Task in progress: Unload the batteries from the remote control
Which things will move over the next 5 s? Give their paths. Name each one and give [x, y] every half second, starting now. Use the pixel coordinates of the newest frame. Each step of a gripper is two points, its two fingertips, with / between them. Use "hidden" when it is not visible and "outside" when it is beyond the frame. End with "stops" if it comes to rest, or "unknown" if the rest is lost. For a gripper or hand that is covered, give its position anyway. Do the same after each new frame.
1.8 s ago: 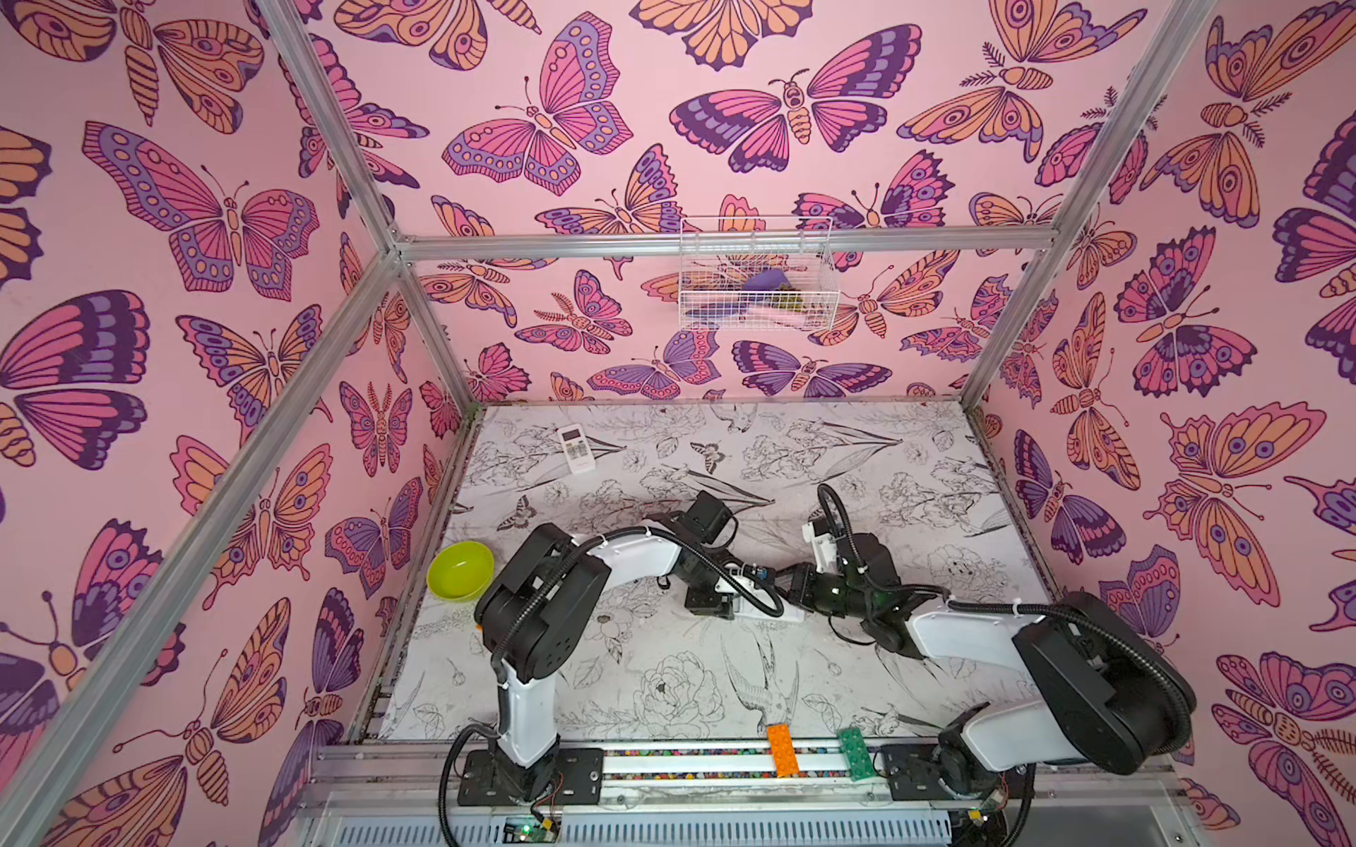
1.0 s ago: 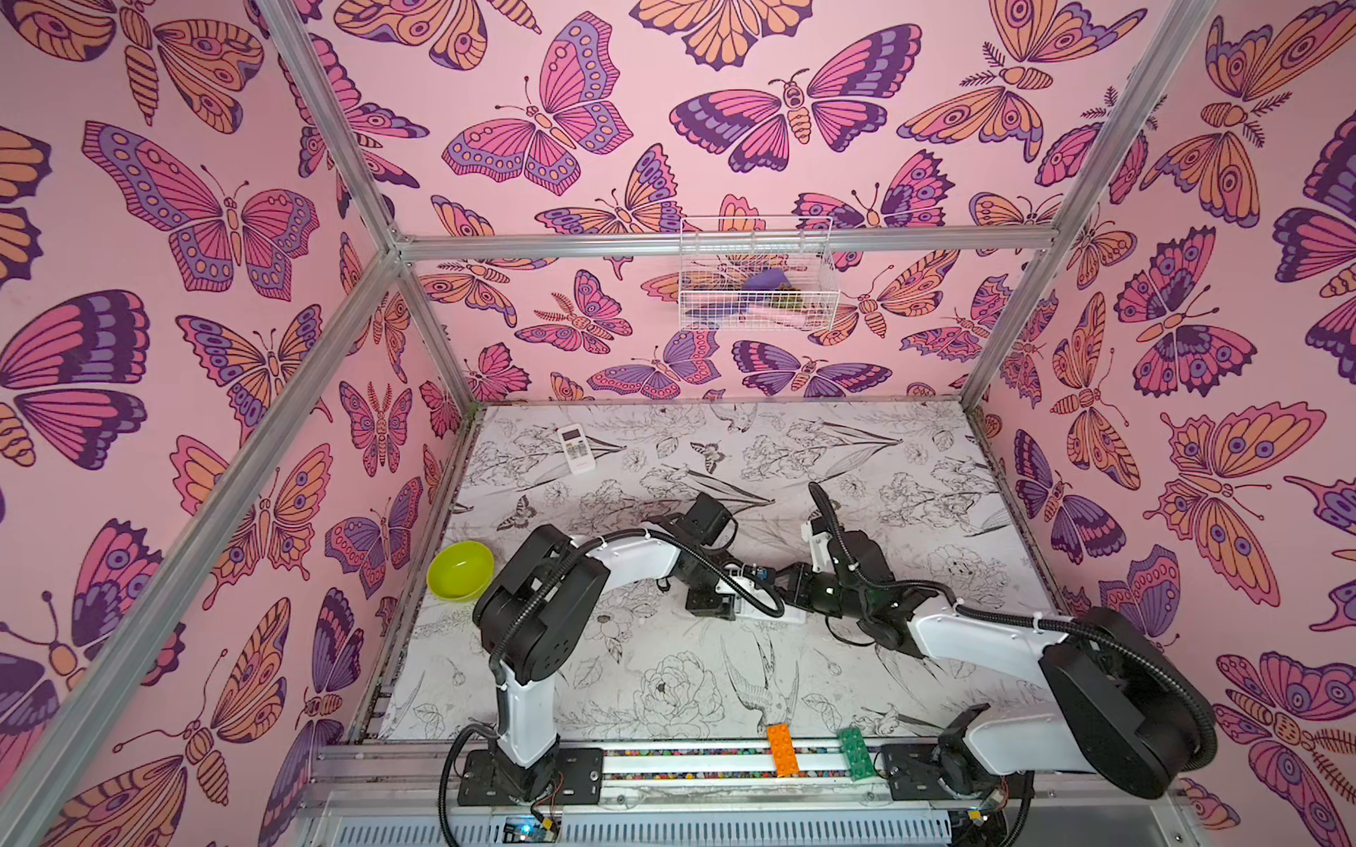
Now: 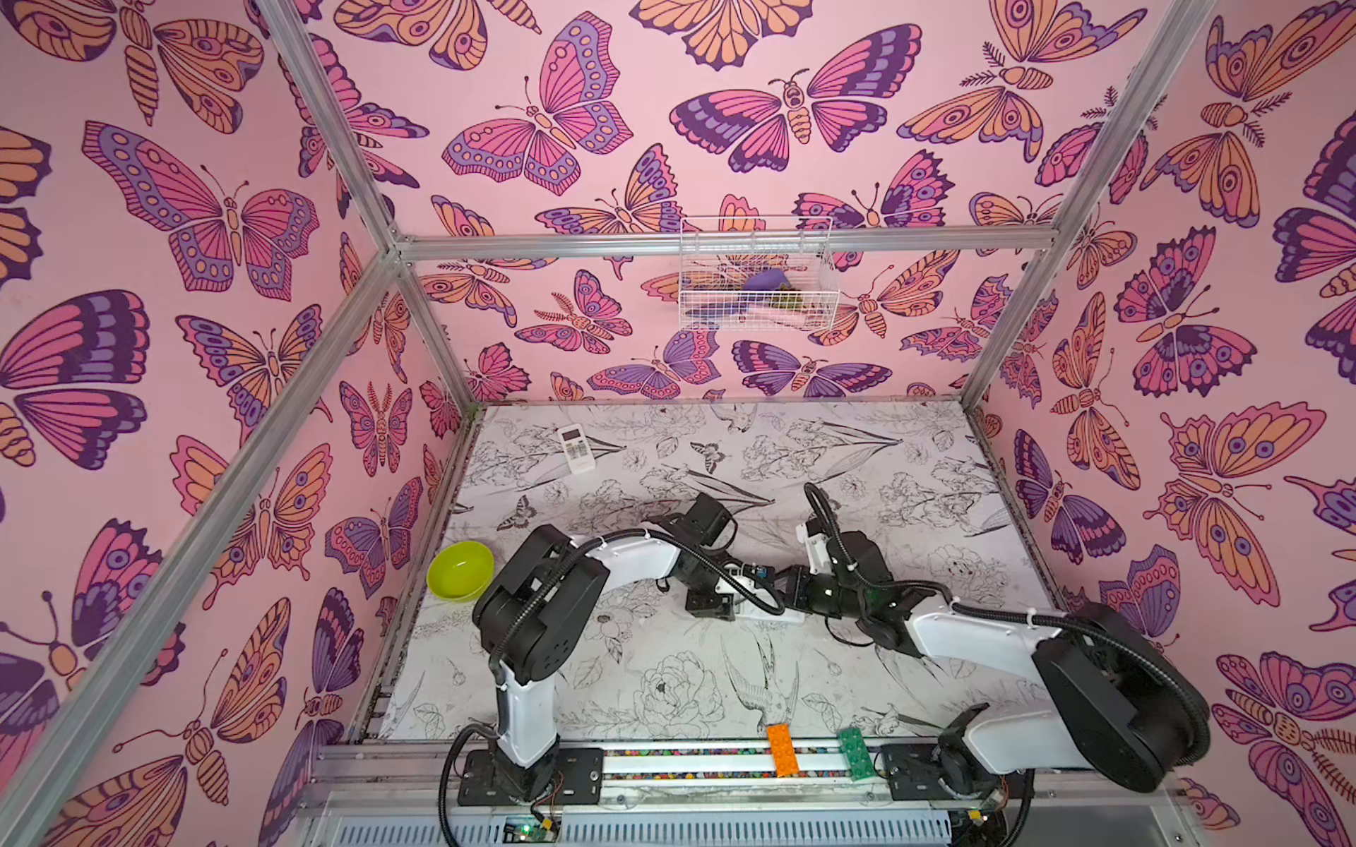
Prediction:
robot's left gripper: [736, 590]/[732, 619] [735, 591]/[732, 620] [733, 590]/[731, 619] [737, 581]/[732, 625] [728, 554]/[733, 603] [714, 565]/[724, 605] [711, 564]/[723, 603] [704, 560]/[716, 597] [705, 579]/[708, 614] [715, 574]/[712, 610] [719, 568]/[714, 608]
robot's right gripper: [763, 583]/[768, 584] [755, 583]/[760, 584] [757, 582]/[762, 584] [758, 578]/[761, 581] [755, 576]/[758, 578] [754, 576]/[757, 579] [751, 572]/[754, 574] [740, 568]/[744, 570] [739, 571]/[742, 573] [762, 570]/[765, 571] [770, 571]/[774, 572]

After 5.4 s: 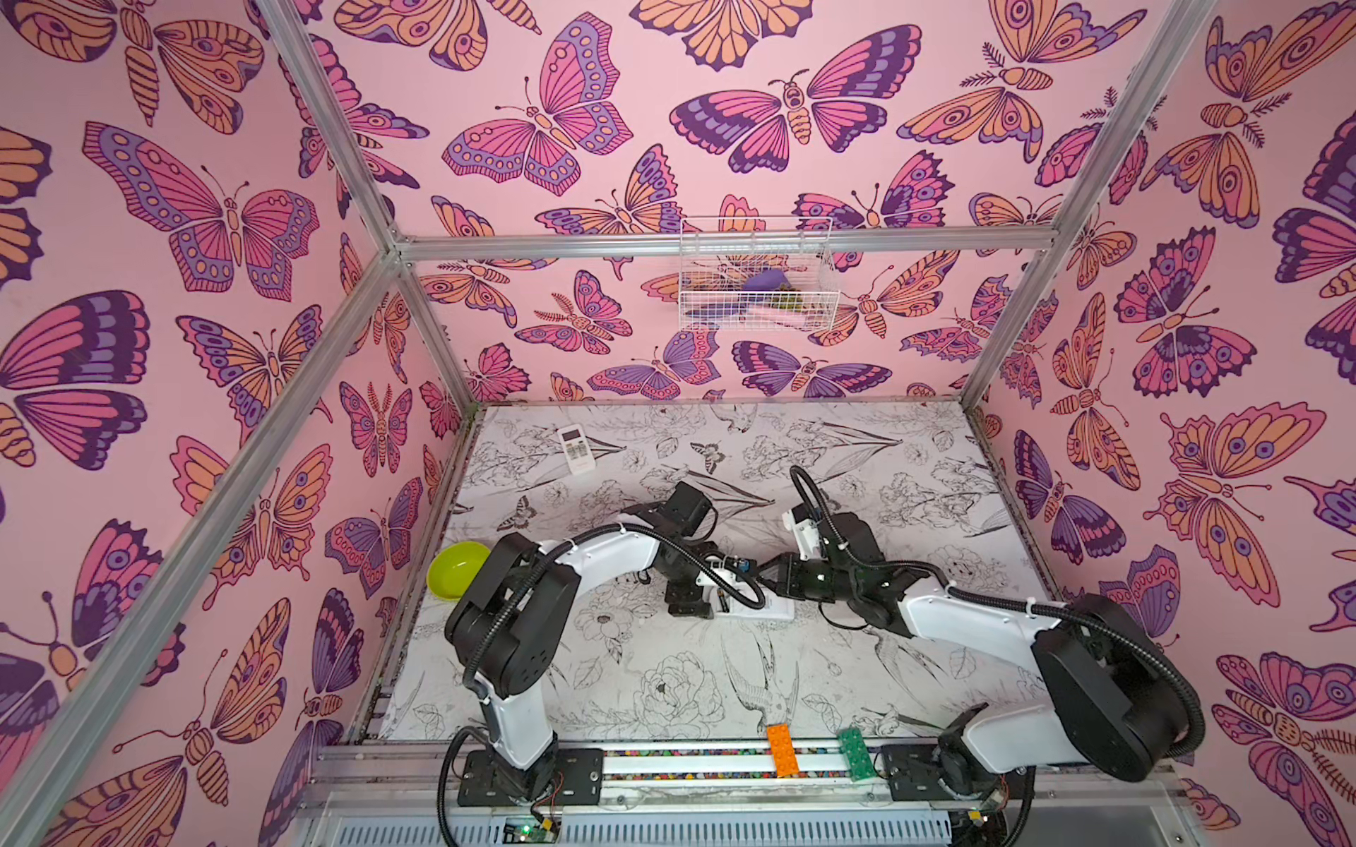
robot's left gripper: [716, 575]/[711, 617] [717, 583]/[711, 620] [716, 588]/[711, 618] [711, 586]/[707, 617] [704, 587]/[699, 619] [713, 585]/[708, 618] [719, 584]/[713, 621] [719, 604]/[714, 637] [712, 603]/[709, 625] [705, 603]/[704, 612] [703, 597]/[702, 603]

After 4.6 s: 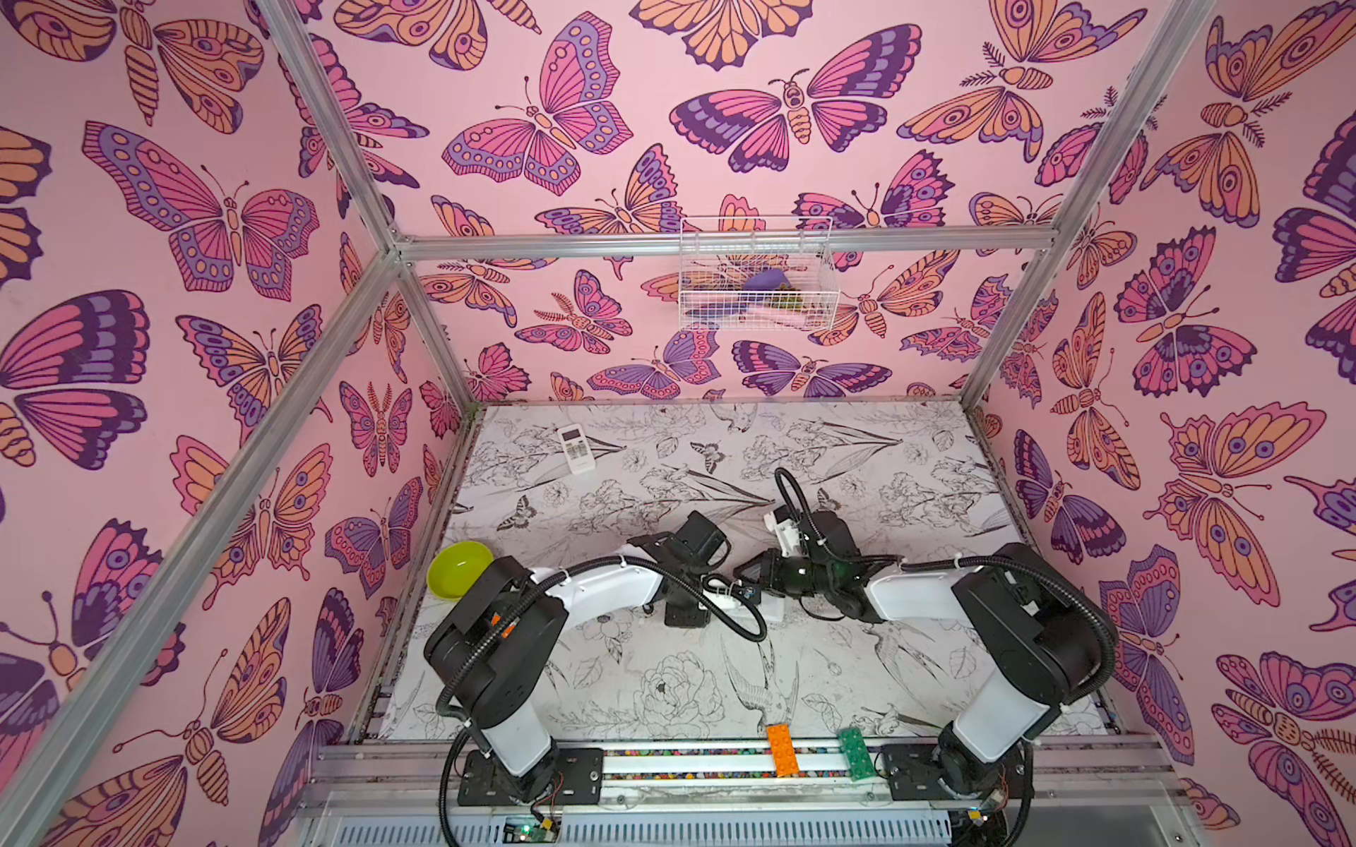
robot's left gripper: [704, 603]/[704, 610] [700, 582]/[700, 588] [667, 582]/[668, 587] [664, 578]/[666, 585] [662, 568]/[669, 591] [653, 548]/[665, 579] [623, 528]/[643, 557] [616, 529]/[637, 556] [616, 529]/[638, 556] [613, 522]/[640, 556] [594, 516]/[629, 551]
robot's right gripper: [734, 574]/[738, 576] [736, 574]/[740, 576] [747, 547]/[751, 549] [785, 547]/[789, 549] [826, 536]/[830, 539] [859, 539]/[862, 544] [860, 544]/[866, 552] [870, 555]/[880, 569] [875, 564]/[895, 585] [886, 571]/[910, 591] [825, 561]/[854, 560]

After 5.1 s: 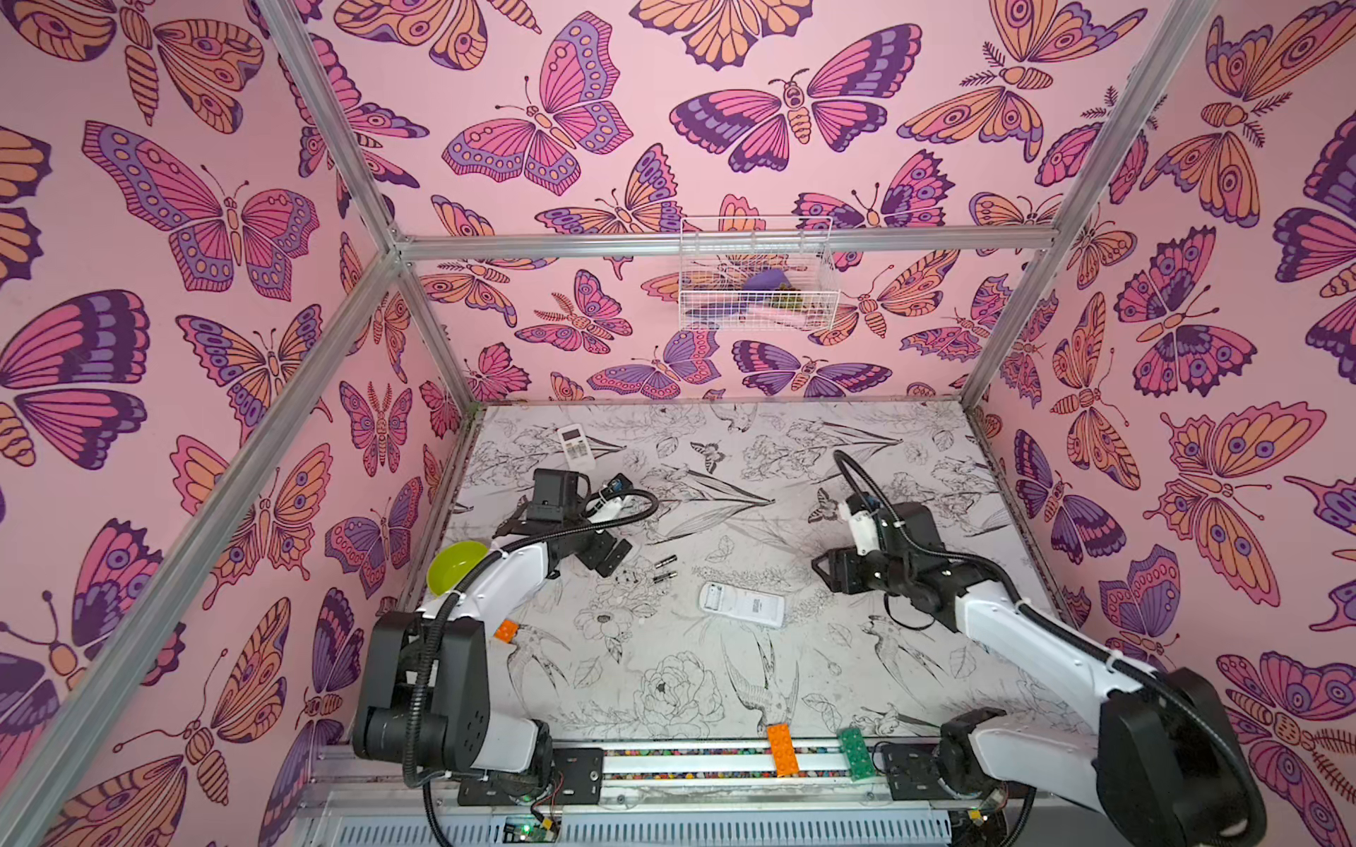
long white remote control: [742, 603] [742, 603] [742, 603] [742, 603] [742, 602] [777, 547] [847, 508] [869, 510] stops
robot's left gripper: [591, 514]/[627, 548] [580, 510]/[619, 541] [577, 510]/[617, 540] [576, 510]/[616, 540] [573, 510]/[613, 538] [570, 508]/[611, 536] [560, 495]/[604, 520] [543, 479]/[591, 499] [536, 463]/[587, 466] [542, 452]/[592, 445] [551, 468]/[596, 459]
robot's right gripper: [813, 563]/[842, 559] [756, 594]/[785, 558] [747, 626]/[761, 584] [745, 627]/[755, 592] [746, 618]/[752, 594] [768, 567]/[781, 546] [842, 515]/[865, 504] [859, 522]/[883, 515] [853, 521]/[897, 509] [878, 526]/[930, 514] [908, 544]/[969, 544]

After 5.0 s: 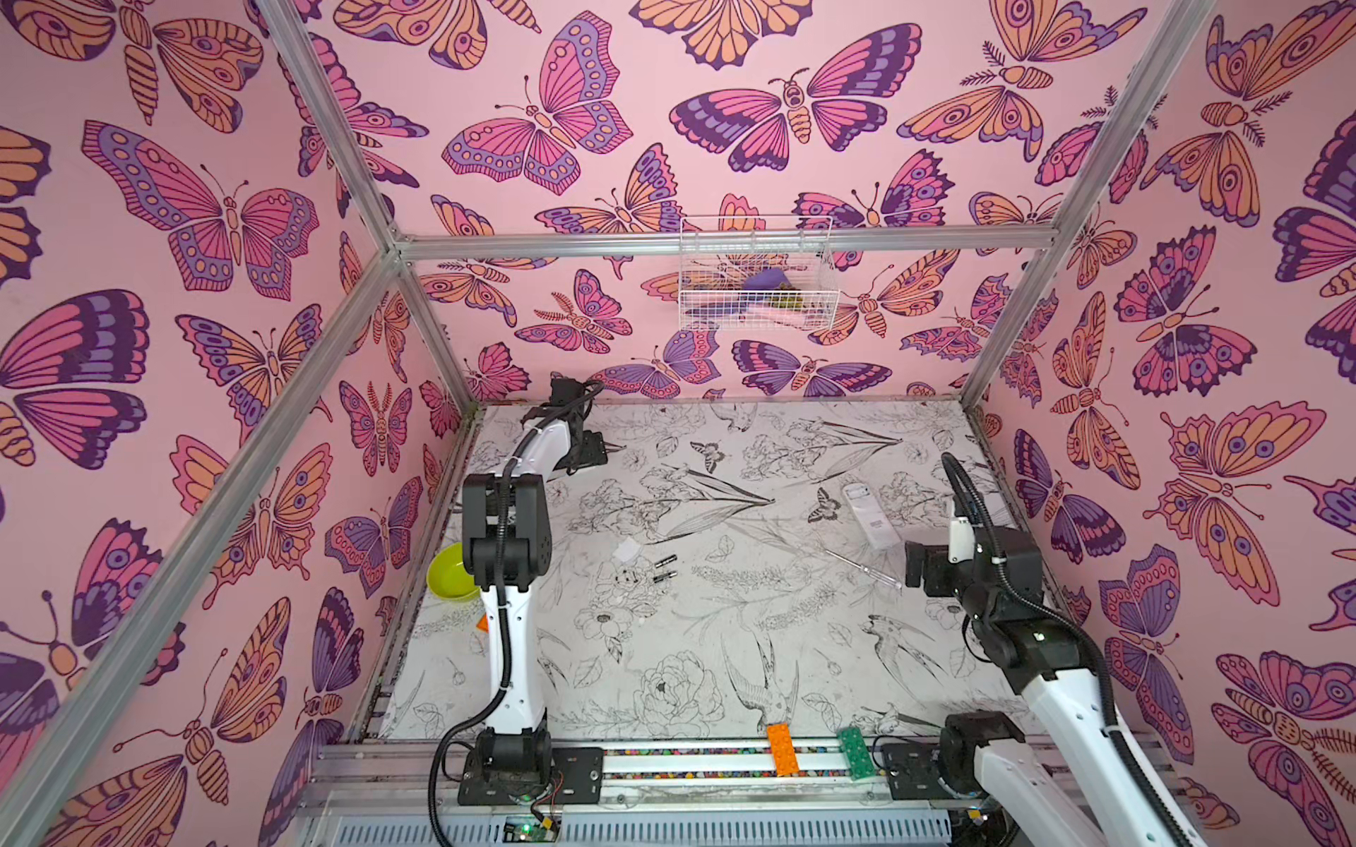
white remote control with display: hidden hidden hidden hidden hidden [695, 489] [729, 502] [755, 512] [757, 513] [759, 515] [800, 515]
robot's left gripper: [551, 468]/[596, 459] [562, 464]/[603, 455] [572, 470]/[603, 461] [574, 469]/[598, 461] [595, 474]/[619, 465] [660, 481]/[680, 473] [725, 529]/[745, 527] [737, 539]/[758, 539] [741, 541]/[761, 543] [740, 542]/[765, 545] [721, 504]/[755, 506]
robot's right gripper: [908, 544]/[969, 544] [912, 545]/[973, 548] [911, 545]/[973, 548] [909, 544]/[970, 548] [891, 536]/[947, 540] [867, 519]/[903, 536] [798, 525]/[826, 545] [773, 515]/[792, 531] [755, 507]/[770, 520] [756, 513]/[762, 517] [797, 508]/[805, 511]

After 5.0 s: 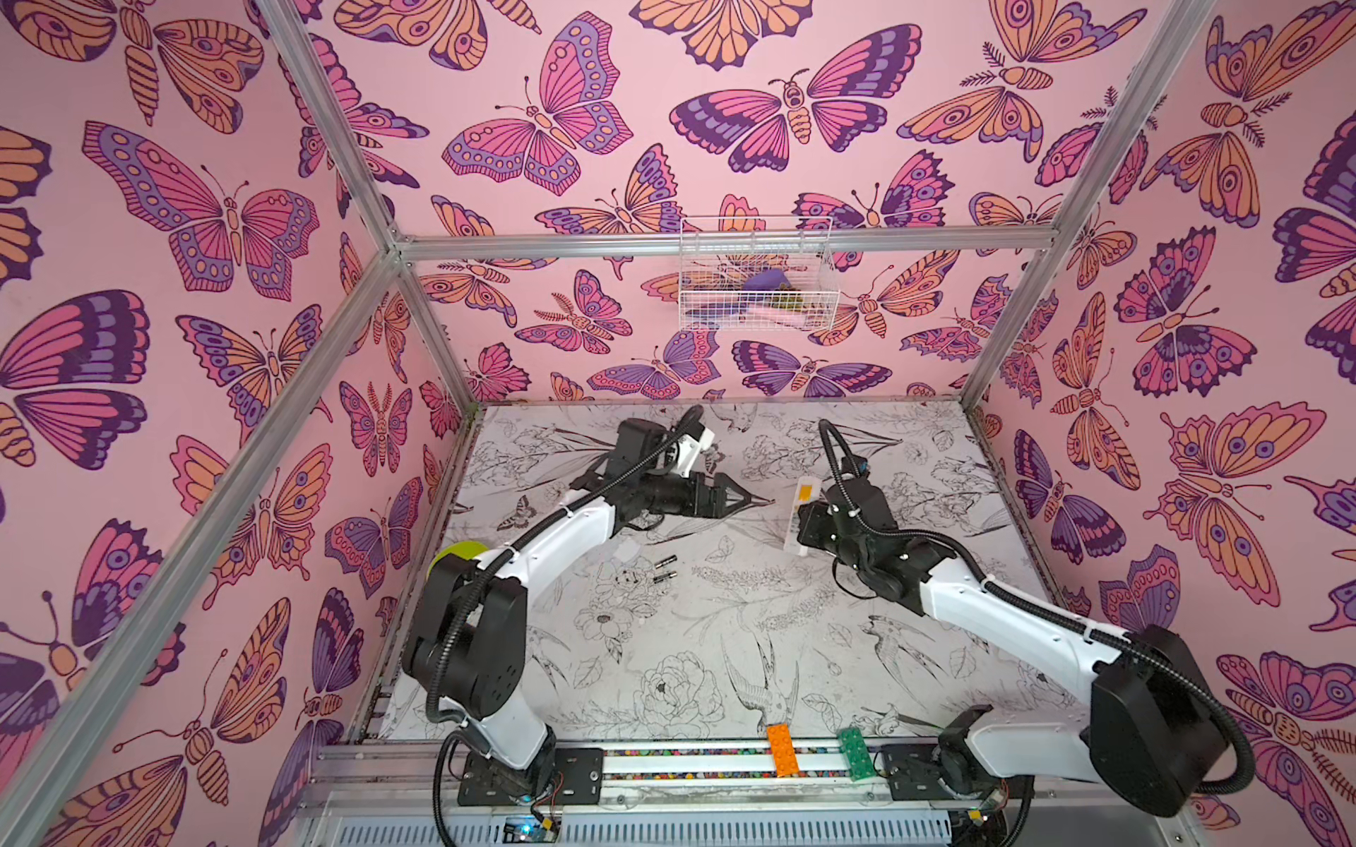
white remote control with display: [803, 515] [765, 502] [750, 499] [741, 494] [738, 493] [722, 490] [694, 487] [700, 500] [718, 504] [727, 503] [731, 505]
robot's left gripper: [717, 498]/[750, 499] [681, 470]/[712, 464] [693, 475]/[716, 464] [718, 482]/[733, 473] [725, 484]/[730, 479] [705, 462]/[708, 459] [683, 471]/[688, 469] [690, 489]/[694, 487] [710, 491]/[714, 490] [717, 489]/[721, 488] [722, 491]/[726, 490]
robot's right gripper: [800, 509]/[808, 511] [767, 504]/[774, 498] [742, 493]/[746, 488] [730, 493]/[732, 487] [731, 495]/[734, 489] [745, 525]/[755, 503] [780, 529]/[811, 503] [805, 522]/[860, 517] [789, 523]/[824, 542] [755, 513]/[771, 527] [750, 513]/[760, 523]

